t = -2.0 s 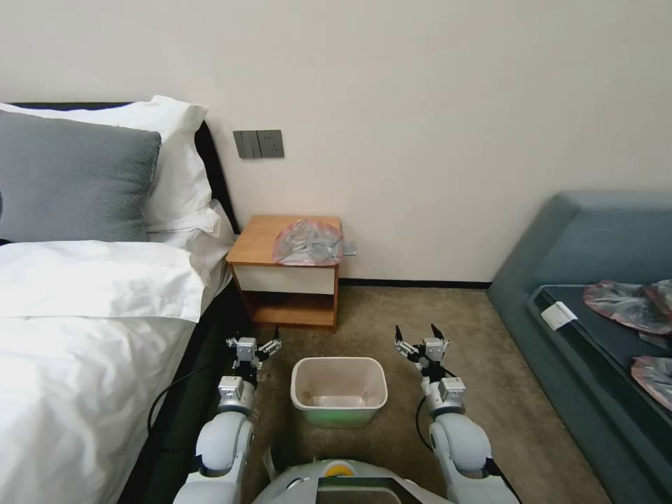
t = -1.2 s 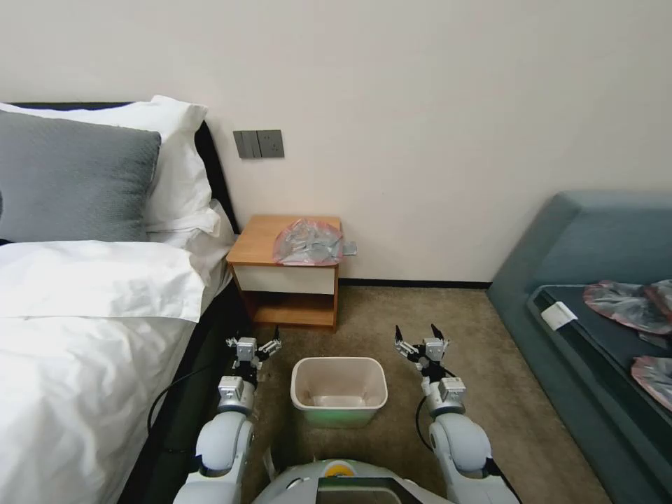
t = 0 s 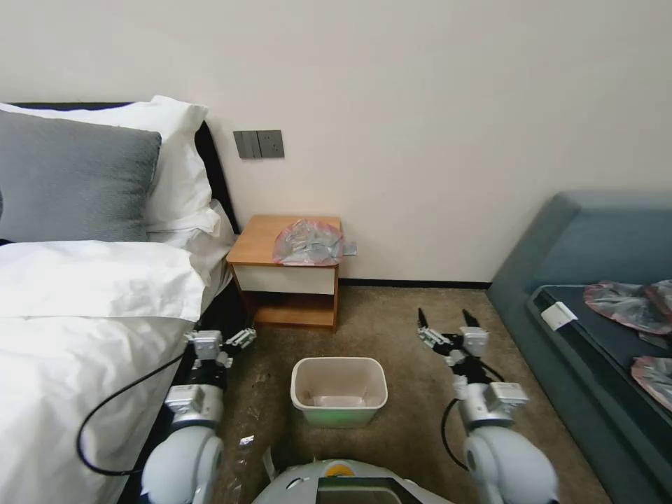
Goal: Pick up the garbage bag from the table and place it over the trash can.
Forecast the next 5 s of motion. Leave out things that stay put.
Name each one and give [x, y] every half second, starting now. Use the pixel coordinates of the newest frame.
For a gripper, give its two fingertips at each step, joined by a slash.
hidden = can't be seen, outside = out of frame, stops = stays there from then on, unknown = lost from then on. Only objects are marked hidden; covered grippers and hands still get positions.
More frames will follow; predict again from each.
gray garbage bag with red rim: [310, 243] [310, 243] [310, 243] [310, 243] [310, 243] [310, 243] [310, 243] [310, 243] [311, 243] [305, 262] [296, 291]
robot's left gripper: [207, 312]/[250, 310] [181, 311]/[231, 308] [209, 315]/[254, 314] [208, 315]/[253, 315] [207, 310]/[251, 309] [202, 306]/[246, 304] [201, 311]/[245, 308] [202, 311]/[246, 310] stops
robot's right gripper: [463, 311]/[420, 309] [477, 313]/[431, 310] [467, 315]/[425, 309] [442, 299]/[416, 285] [408, 282]/[401, 261] [381, 268]/[380, 245] [369, 263]/[370, 239] [353, 262]/[351, 242] [352, 252]/[352, 243] [350, 247]/[350, 247] [343, 273]/[343, 273]

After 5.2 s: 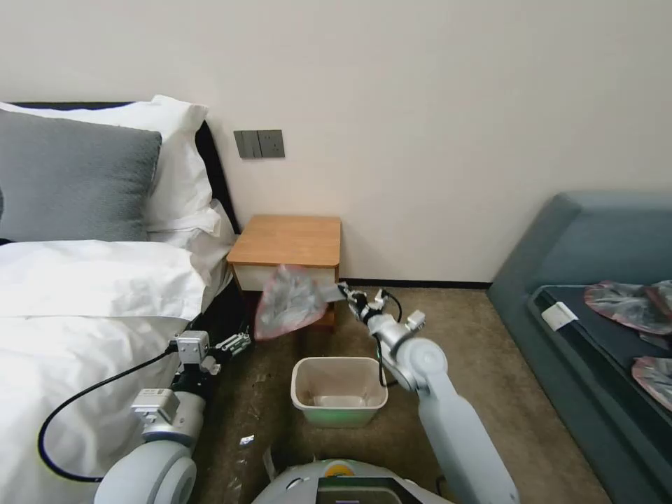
gray garbage bag with red rim: [292, 303] [306, 345] [303, 366] [302, 383] [308, 383] [314, 382] [317, 382] [316, 382] [317, 381] [320, 379] [324, 379]
robot's left gripper: [202, 314]/[247, 314] [204, 312]/[249, 312] [204, 310]/[249, 309] [204, 307]/[249, 306] [208, 303]/[252, 303] [242, 319]/[282, 320] [268, 355]/[301, 358] [282, 368]/[304, 370] [286, 366]/[309, 368] [292, 362]/[314, 363] [293, 366]/[312, 366]
robot's right gripper: [339, 286]/[339, 286] [345, 328]/[345, 328] [347, 343]/[347, 343] [354, 358]/[347, 351] [377, 364]/[359, 346] [392, 353]/[373, 332] [393, 353]/[375, 332] [393, 354]/[375, 333] [396, 356]/[377, 335] stops

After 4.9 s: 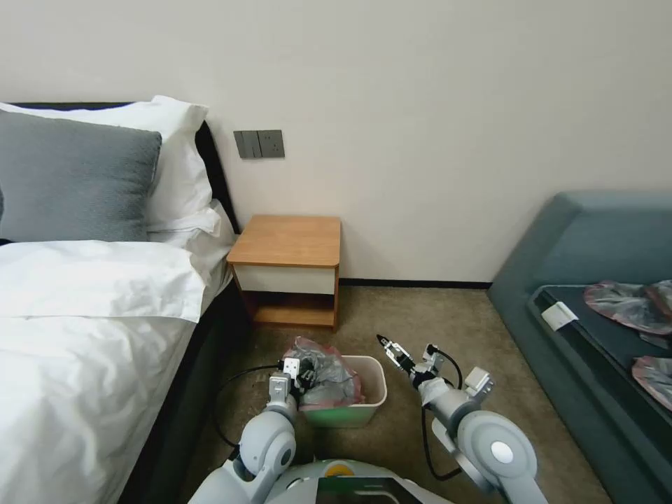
gray garbage bag with red rim: [322, 377] [326, 378] [325, 364] [317, 344] [308, 336] [306, 338] [308, 342] [313, 342] [325, 337] [331, 336] [326, 332]
beige plastic trash can: [338, 390] [340, 388] [340, 367] [333, 342] [326, 334] [325, 336] [325, 341] [326, 343] [326, 341] [326, 336] [322, 329]
robot's left gripper: [293, 364]/[312, 365] [294, 368]/[311, 369] [306, 348]/[309, 347] [293, 314]/[296, 314] [285, 309]/[288, 309] [286, 311]/[289, 311] [287, 317]/[291, 317] [284, 320]/[287, 320] [284, 323]/[287, 322] [288, 317]/[291, 317] [281, 310]/[284, 310]
robot's right gripper: [397, 357]/[379, 336] [398, 358]/[380, 336] [397, 343]/[378, 322] [374, 313]/[346, 316] [349, 319]/[321, 331] [337, 316]/[315, 323] [328, 322]/[321, 324] [331, 312]/[330, 312] [356, 293]/[356, 293] [370, 300]/[370, 300] [366, 309]/[365, 309]

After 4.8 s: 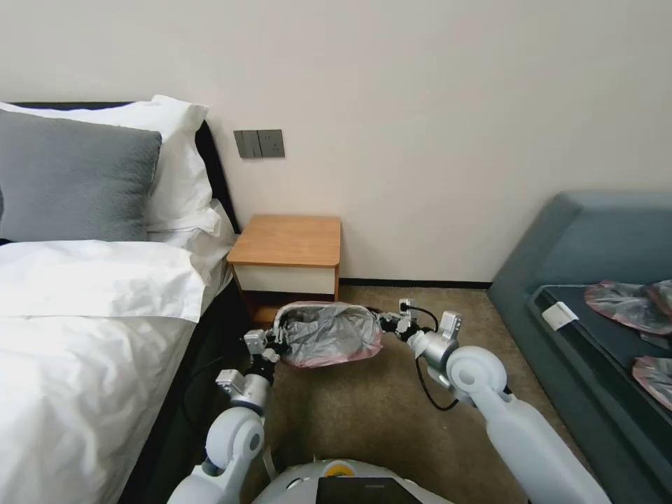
gray garbage bag with red rim: [329, 335] [321, 326] [310, 316] [305, 315] [307, 315] [310, 315] [311, 316] [314, 318] [315, 316] [310, 310] [306, 309]
beige plastic trash can: [324, 332] [318, 324] [306, 313] [301, 312] [304, 311] [307, 311] [309, 311] [312, 314] [315, 314] [310, 309] [306, 308]
robot's left gripper: [283, 313]/[286, 313] [278, 308]/[280, 307] [267, 307]/[269, 306] [258, 311]/[260, 309] [263, 312]/[265, 311] [266, 313]/[268, 311] [268, 314]/[270, 312] [272, 314]/[274, 312] [273, 313]/[275, 311] [267, 307]/[269, 305] [263, 305]/[265, 304]
robot's right gripper: [367, 308]/[367, 308] [372, 311]/[362, 310] [380, 319]/[357, 316] [378, 303]/[365, 291] [364, 299]/[356, 286] [359, 293]/[354, 285] [356, 289]/[356, 289] [362, 297]/[362, 297] [365, 300]/[365, 300] [371, 313]/[365, 310] [391, 298]/[375, 293]

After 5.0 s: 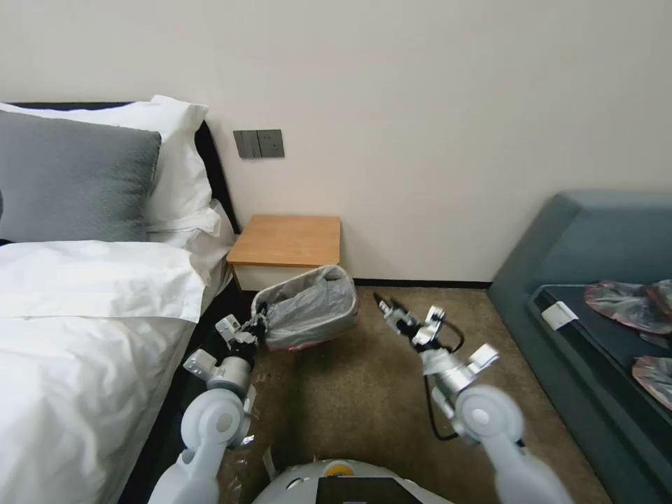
gray garbage bag with red rim: [306, 309] [313, 317] [321, 325] [323, 327] [323, 326] [326, 324] [330, 324] [333, 325] [332, 326] [332, 330] [332, 338]
beige plastic trash can: [306, 308] [313, 316] [321, 325] [323, 327] [323, 326] [326, 325] [330, 325] [333, 326] [332, 327] [332, 331] [332, 339]
robot's left gripper: [263, 305]/[265, 304] [282, 301]/[284, 301] [284, 301]/[286, 301] [286, 302]/[288, 302] [284, 303]/[286, 303] [287, 298]/[289, 298] [292, 296]/[295, 296] [296, 296]/[298, 297] [296, 298]/[298, 299] [295, 303]/[297, 303] [297, 317]/[299, 317]
robot's right gripper: [391, 298]/[375, 293] [341, 285]/[321, 301] [296, 317]/[292, 324] [299, 324]/[299, 324] [312, 321]/[312, 321] [316, 324]/[316, 324] [319, 320]/[319, 320] [322, 321]/[322, 321] [325, 321]/[325, 321] [328, 323]/[328, 324] [341, 311]/[341, 311]

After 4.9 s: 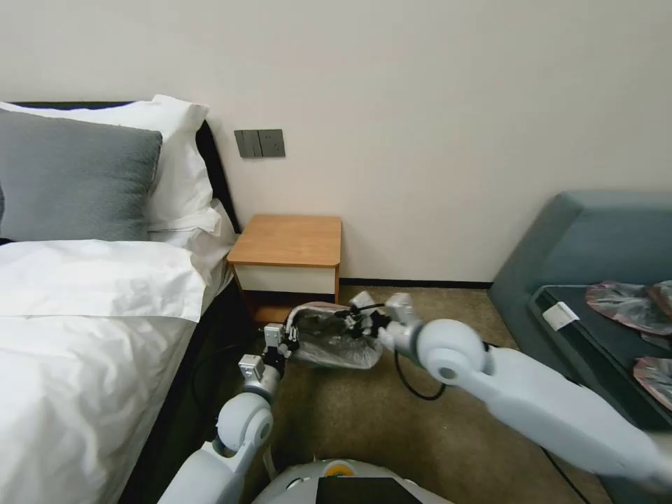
gray garbage bag with red rim: [334, 336] [325, 348] [318, 360] [324, 368] [329, 376] [333, 381] [331, 377] [329, 364] [328, 360] stops
beige plastic trash can: [334, 337] [325, 349] [318, 361] [324, 369] [329, 378] [333, 383] [331, 379] [330, 368] stops
robot's left gripper: [296, 314]/[298, 314] [292, 333]/[294, 333] [277, 340]/[279, 339] [273, 344]/[276, 343] [289, 363]/[291, 363] [294, 370]/[296, 370] [288, 364]/[297, 363] [275, 359]/[301, 356] [254, 348]/[288, 343] [231, 328]/[271, 329] [220, 348]/[262, 347]
robot's right gripper: [335, 314]/[335, 314] [364, 300]/[364, 300] [375, 287]/[359, 294] [401, 296]/[367, 306] [408, 305]/[371, 312] [403, 310]/[367, 318] [403, 313]/[367, 320] [402, 313]/[366, 320] [415, 315]/[378, 320] [435, 335]/[397, 336] [445, 339]/[405, 339]

